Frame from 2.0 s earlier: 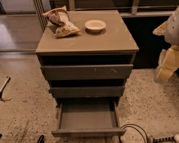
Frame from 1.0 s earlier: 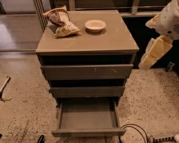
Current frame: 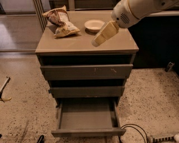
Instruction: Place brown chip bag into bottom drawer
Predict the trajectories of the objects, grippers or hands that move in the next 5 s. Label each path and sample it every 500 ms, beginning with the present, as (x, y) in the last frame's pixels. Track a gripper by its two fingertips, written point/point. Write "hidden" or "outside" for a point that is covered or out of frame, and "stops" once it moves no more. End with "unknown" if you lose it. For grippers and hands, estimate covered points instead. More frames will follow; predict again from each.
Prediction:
robot gripper: (95, 44)/(112, 14) (93, 44)/(111, 14) (85, 41)/(103, 15) (73, 37)/(93, 15) (61, 34)/(83, 15) (61, 33)/(82, 15) (61, 31)/(81, 15) (61, 28)/(78, 14) (61, 27)/(76, 15) (57, 30)/(73, 16) (55, 31)/(71, 17)

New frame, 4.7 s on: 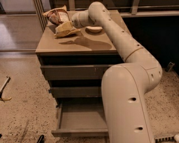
brown chip bag: (61, 22) (61, 22) (60, 22) (59, 22) (60, 21) (62, 21) (62, 27) (62, 37) (66, 58) (71, 76) (71, 78)
robot gripper: (56, 30)/(72, 17) (54, 31)/(70, 18) (54, 31)/(66, 20) (56, 29)/(62, 22) (60, 27)/(63, 24) (64, 27)/(66, 23) (68, 33)/(70, 29) (72, 42)/(73, 38) (77, 60)/(78, 56) (82, 75)/(83, 71) (82, 77)/(82, 72)

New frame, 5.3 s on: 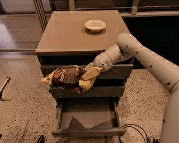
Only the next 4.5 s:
brown chip bag: (70, 79) (75, 93) (76, 104) (76, 109) (79, 109) (79, 109) (81, 109) (84, 111) (85, 112) (85, 113)
robot gripper: (82, 78)/(82, 73) (83, 92)/(83, 88) (81, 103)/(82, 99) (80, 109)/(81, 105) (81, 110)/(82, 107) (81, 110)/(82, 107) (81, 110)/(82, 107) (83, 111)/(84, 108) (85, 113)/(86, 109) (85, 114)/(87, 109)

